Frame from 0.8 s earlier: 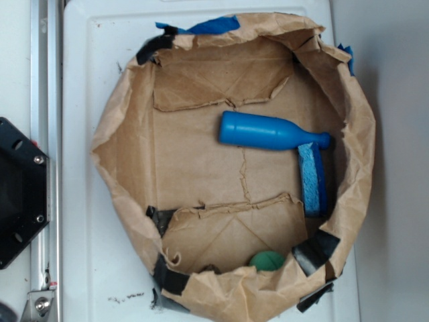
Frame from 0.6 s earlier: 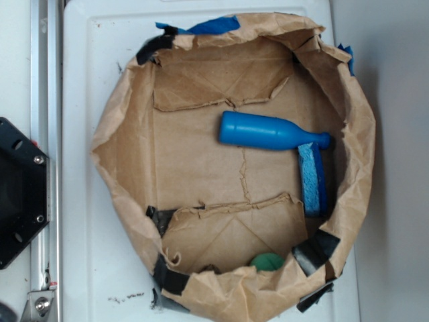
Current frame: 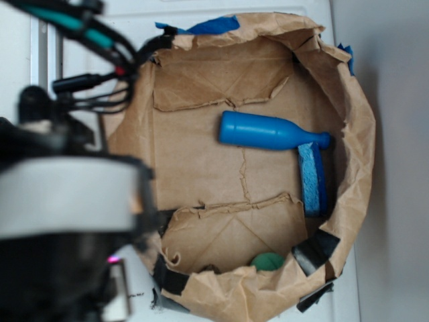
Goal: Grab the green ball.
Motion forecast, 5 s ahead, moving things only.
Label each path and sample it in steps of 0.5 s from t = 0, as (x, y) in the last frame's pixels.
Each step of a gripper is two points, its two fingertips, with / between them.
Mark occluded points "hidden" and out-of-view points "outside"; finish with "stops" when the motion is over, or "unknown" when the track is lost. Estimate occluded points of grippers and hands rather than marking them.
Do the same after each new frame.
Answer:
robot's right gripper: (104, 163)/(115, 274) (218, 158)/(194, 252) (220, 155)/(195, 248) (263, 174)/(216, 238) (273, 153)/(225, 200) (273, 173)/(227, 214) (275, 205)/(232, 248) (292, 230)/(247, 276) (291, 240)/(245, 285) (291, 240)/(245, 286) (286, 241)/(241, 282)

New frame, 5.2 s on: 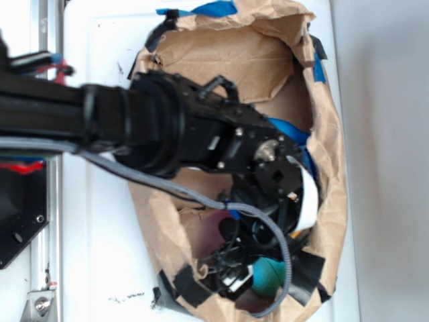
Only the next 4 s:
green ball: (269, 278) (278, 275) (277, 272) (269, 273) (260, 281) (251, 252) (242, 199) (224, 146) hidden
robot's right gripper: (290, 241)/(246, 282) (301, 257)/(257, 295) (283, 266)/(253, 290) (274, 272)/(253, 288) (265, 287)/(245, 299) (258, 262)/(241, 276) (244, 196)/(231, 214) (210, 149)/(209, 173) (203, 155)/(205, 180)

